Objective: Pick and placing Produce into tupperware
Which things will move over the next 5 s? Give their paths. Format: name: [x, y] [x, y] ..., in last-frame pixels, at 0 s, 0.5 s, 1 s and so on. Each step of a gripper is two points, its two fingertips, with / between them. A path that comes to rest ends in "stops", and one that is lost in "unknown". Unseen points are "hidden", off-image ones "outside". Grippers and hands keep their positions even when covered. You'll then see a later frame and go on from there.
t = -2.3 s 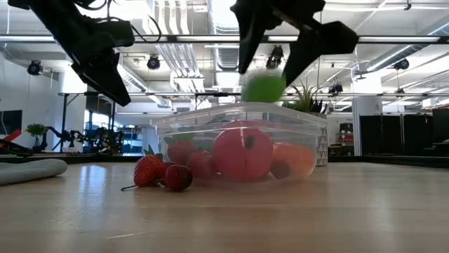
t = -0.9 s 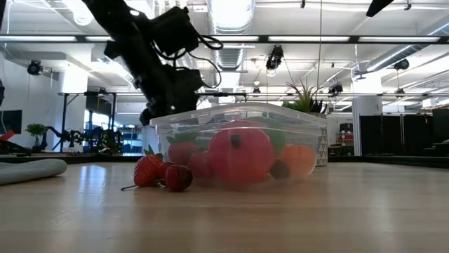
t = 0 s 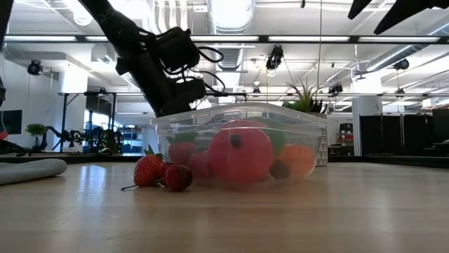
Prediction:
robot's left gripper: [193, 148]/[198, 148] [199, 162]/[204, 163] [197, 165]/[200, 166] [200, 157]/[202, 157] [204, 75]/[203, 68] [206, 113]/[210, 98] [178, 99]/[179, 73] [127, 137]/[126, 122] [136, 154]/[138, 144] [149, 169]/[154, 165] [145, 178]/[148, 176]
robot's right gripper: [350, 19]/[373, 32] [350, 20]/[374, 34] [351, 21]/[375, 34] [352, 22]/[374, 34] [365, 28]/[385, 39] [367, 28]/[386, 39] [365, 26]/[385, 39] [360, 20]/[378, 36] [361, 20]/[378, 36] [361, 21]/[378, 36] [362, 24]/[378, 38]

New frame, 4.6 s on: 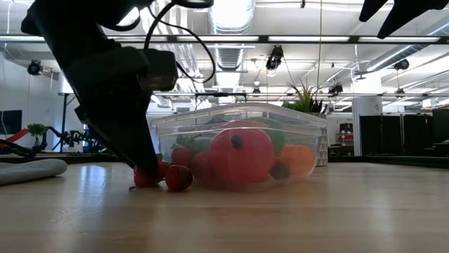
clear plastic container: [239, 145] [239, 145] [239, 145] [239, 145] [239, 145] [239, 145] [239, 145] [244, 145] [247, 145] stops
red strawberry: [149, 169] [148, 169] [145, 139] [154, 52] [180, 93] [207, 134] [212, 142] [217, 143] stops
robot's left gripper: [148, 175]/[153, 172] [144, 178]/[147, 176] [130, 171]/[130, 168] [162, 57]/[162, 42] [203, 90]/[206, 73] [151, 88]/[145, 67] [148, 150]/[151, 139] [173, 163]/[181, 154] [180, 163]/[192, 155] [172, 176]/[181, 172] [170, 180]/[175, 179]

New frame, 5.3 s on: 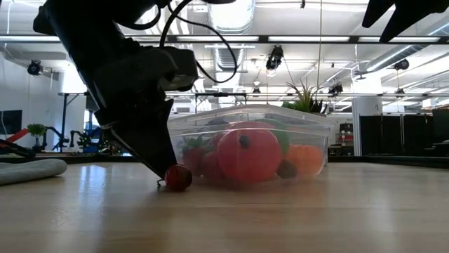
clear plastic container: [248, 145] [248, 145] [248, 145] [248, 145] [248, 145] [248, 145] [248, 145] [248, 145] [248, 145] [251, 146] [262, 146]
green lime: [269, 138] [269, 138] [269, 138] [269, 138] [269, 138] [269, 138] [269, 138] [269, 138] [269, 138] [272, 139] [284, 140]
red strawberry: [220, 143] [220, 143] [220, 143] [220, 143] [220, 143] [220, 143] [220, 143] [220, 143] [220, 143] [223, 144] [236, 144]
dark red cherry: [177, 175] [180, 162] [175, 71] [223, 132] [227, 137] [227, 137] [227, 137] [227, 137] [227, 137] [227, 137] hidden
robot's left gripper: [171, 179]/[174, 179] [176, 168]/[178, 167] [171, 83]/[172, 78] [214, 83]/[219, 69] [160, 92]/[148, 61] [170, 135]/[154, 122] [180, 156]/[172, 153] [184, 165]/[177, 165] [186, 170]/[180, 173] [188, 172]/[184, 175] [184, 182]/[180, 187]
robot's right gripper: [365, 28]/[380, 42] [365, 28]/[380, 42] [366, 29]/[381, 42] [369, 31]/[384, 43] [369, 31]/[384, 43] [370, 31]/[384, 44] [370, 31]/[385, 44] [370, 32]/[385, 44] [371, 32]/[385, 44] stops

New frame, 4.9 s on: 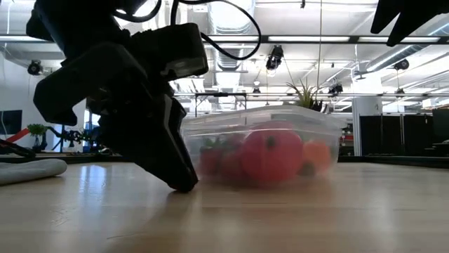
dark red cherry: [182, 179] [182, 174] [198, 93] [213, 99] [215, 139] stops
robot's left gripper: [190, 183]/[186, 188] [184, 176]/[182, 179] [184, 114]/[182, 111] [228, 105]/[230, 97] [155, 62]/[163, 45] [123, 28]/[127, 8] [112, 36]/[116, 18] stops
robot's right gripper: [373, 34]/[387, 45] [374, 35]/[388, 46] [374, 35]/[388, 46] [371, 31]/[386, 44] [302, 43]/[321, 58] [236, 104]/[257, 118] [212, 122]/[230, 127] [215, 139]/[231, 141] [214, 151]/[231, 152] [213, 156]/[229, 157] [217, 158]/[230, 158]

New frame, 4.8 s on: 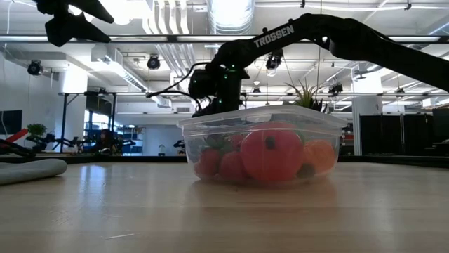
red strawberry: hidden hidden hidden [243, 68] [267, 72] [299, 146] stops
robot's left gripper: [110, 38]/[113, 20] [110, 38]/[113, 20] [110, 38]/[113, 20] [113, 38]/[117, 21] [125, 38]/[129, 20] [128, 35]/[133, 15] outside outside [99, 17]/outside [103, 49]/[95, 28] [108, 64]/[102, 41]
robot's right gripper: [215, 157]/[229, 157] [218, 158]/[230, 157] [224, 153]/[234, 153] [235, 71]/[244, 80] [261, 65]/[264, 76] [264, 73]/[267, 75] outside outside outside/[305, 18] [325, 18]/[311, 47] [358, 29]/[335, 61]

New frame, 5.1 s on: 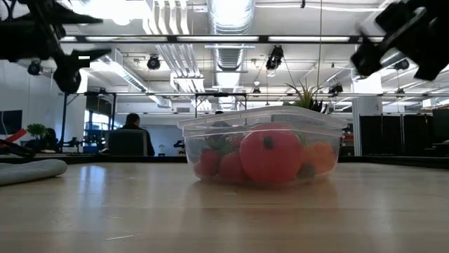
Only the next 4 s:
robot's left gripper: [109, 57]/[103, 32] [118, 67]/[116, 44] [118, 72]/[117, 50] [116, 86]/[116, 67] [115, 75]/[109, 59] [115, 83]/[109, 69] [115, 87]/[109, 74] stops
robot's right gripper: outside/[351, 35] outside/[357, 13] outside/[349, 37] [378, 28]/[348, 65] [373, 59]/[347, 89] [377, 74]/[352, 103] stops

